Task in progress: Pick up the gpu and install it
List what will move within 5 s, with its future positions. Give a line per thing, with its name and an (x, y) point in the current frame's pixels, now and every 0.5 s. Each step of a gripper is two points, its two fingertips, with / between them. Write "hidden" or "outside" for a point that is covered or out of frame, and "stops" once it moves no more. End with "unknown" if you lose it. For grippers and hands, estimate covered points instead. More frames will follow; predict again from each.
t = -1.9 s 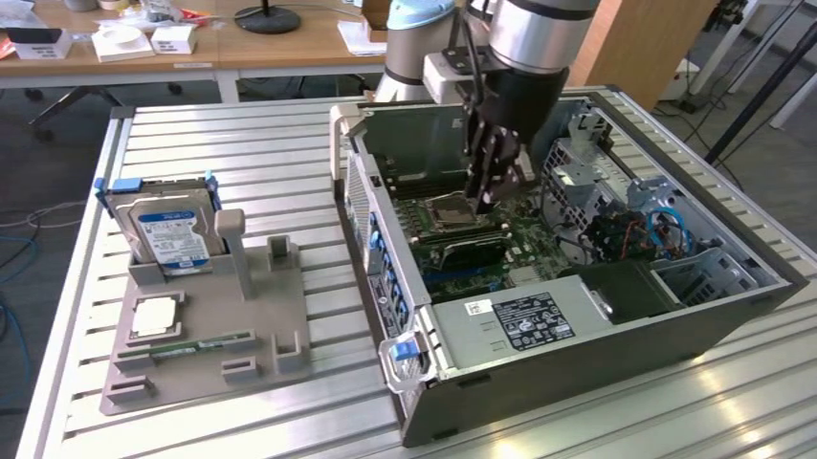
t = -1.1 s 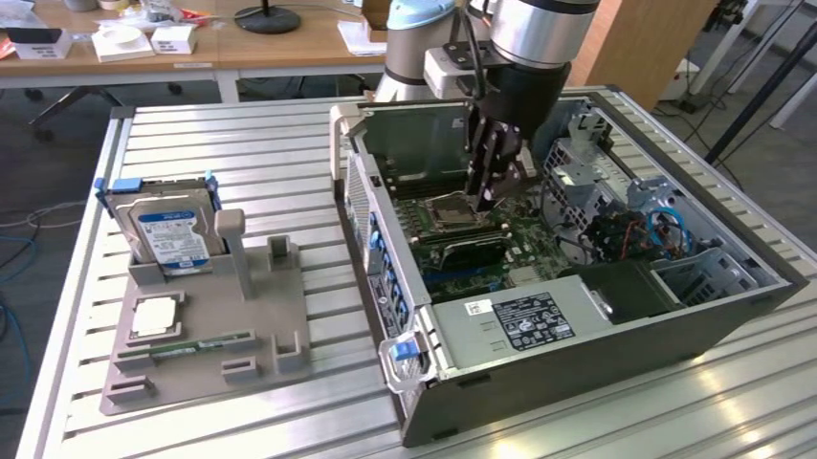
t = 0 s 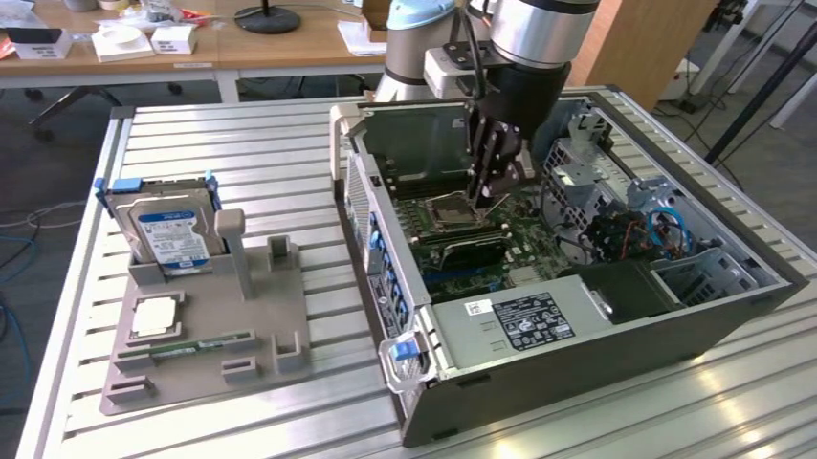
gripper: (489, 197)/(496, 211) (492, 204)/(492, 204) (492, 204)/(492, 204) (491, 208)/(491, 208) (489, 214)/(489, 214) (487, 219)/(487, 219) (485, 224)/(485, 224) (483, 229)/(483, 229) (482, 234)/(482, 234) stops

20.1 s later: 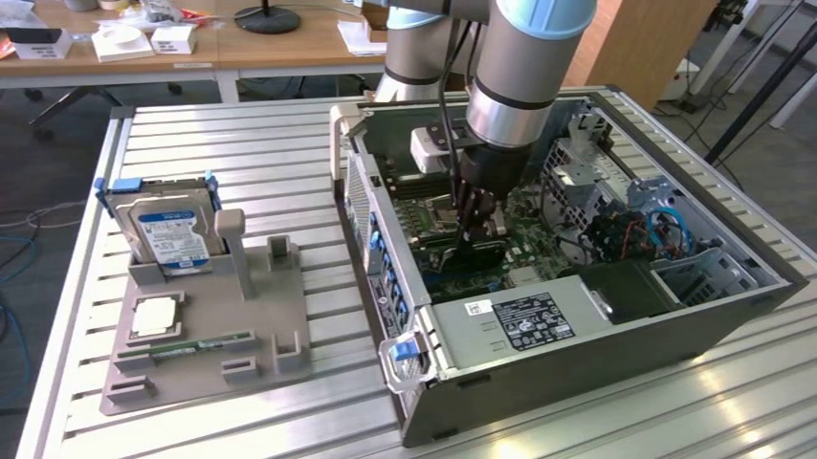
gripper: (475, 248)/(475, 248) (475, 246)/(475, 246) (475, 246)/(475, 246) (476, 245)/(476, 245) (477, 241)/(477, 241) (478, 237)/(478, 237) (480, 233)/(480, 233) (482, 228)/(482, 228) (483, 223)/(483, 223) (485, 217)/(485, 217) (487, 213)/(487, 213)

